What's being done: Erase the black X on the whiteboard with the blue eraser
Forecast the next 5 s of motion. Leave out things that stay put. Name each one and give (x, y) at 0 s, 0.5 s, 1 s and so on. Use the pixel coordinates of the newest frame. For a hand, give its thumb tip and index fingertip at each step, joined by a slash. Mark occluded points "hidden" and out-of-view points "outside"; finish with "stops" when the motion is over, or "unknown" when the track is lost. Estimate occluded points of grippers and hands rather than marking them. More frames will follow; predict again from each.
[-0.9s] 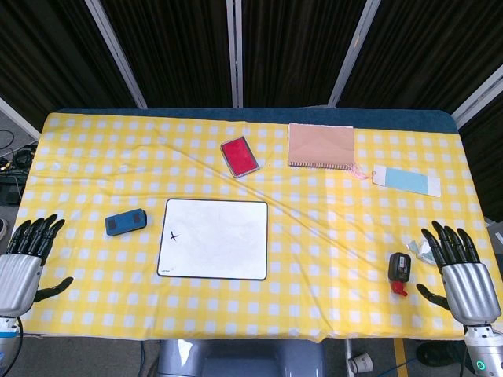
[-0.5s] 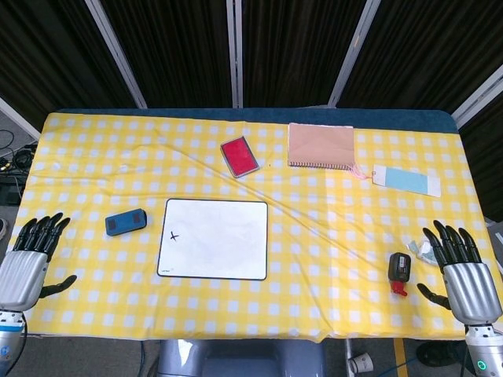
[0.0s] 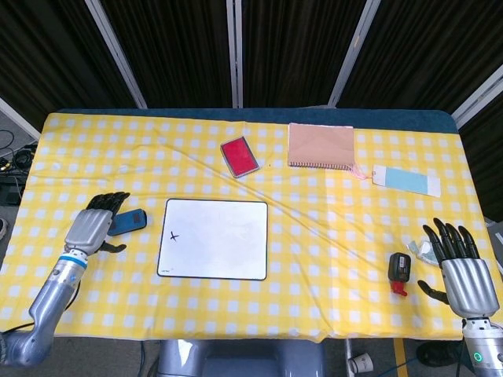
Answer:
blue eraser: (126, 222) (126, 222) (126, 222) (130, 224) (170, 219) (182, 230) (185, 242) (179, 234) (177, 232) (178, 243) (174, 243)
left robot hand: (126, 246)/(130, 193) (127, 239)/(132, 200) (128, 235)/(132, 207) (130, 235)/(134, 212) (167, 230)/(176, 207) (178, 241)/(188, 218) (182, 253)/(193, 230) (177, 247)/(186, 223) (174, 243)/(184, 221) (174, 255)/(186, 232) (169, 254)/(181, 232)
right robot hand: (418, 281)/(424, 225) (422, 281)/(428, 225) (425, 280)/(431, 225) (425, 280)/(431, 225) (427, 279)/(433, 223) stops

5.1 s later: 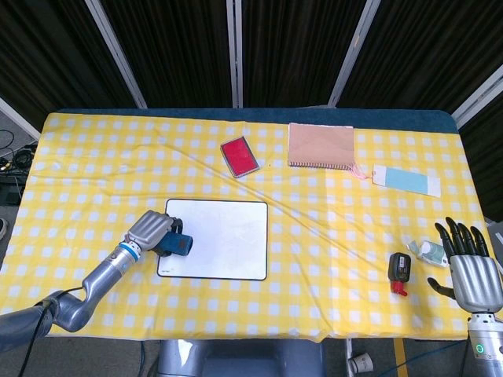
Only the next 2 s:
blue eraser: (173, 242) (182, 267) (163, 233) (127, 221) (129, 224)
left robot hand: (168, 254)/(180, 231) (175, 279)/(191, 256) (158, 246)/(170, 222) (127, 233)/(134, 207) (110, 228)/(112, 174)

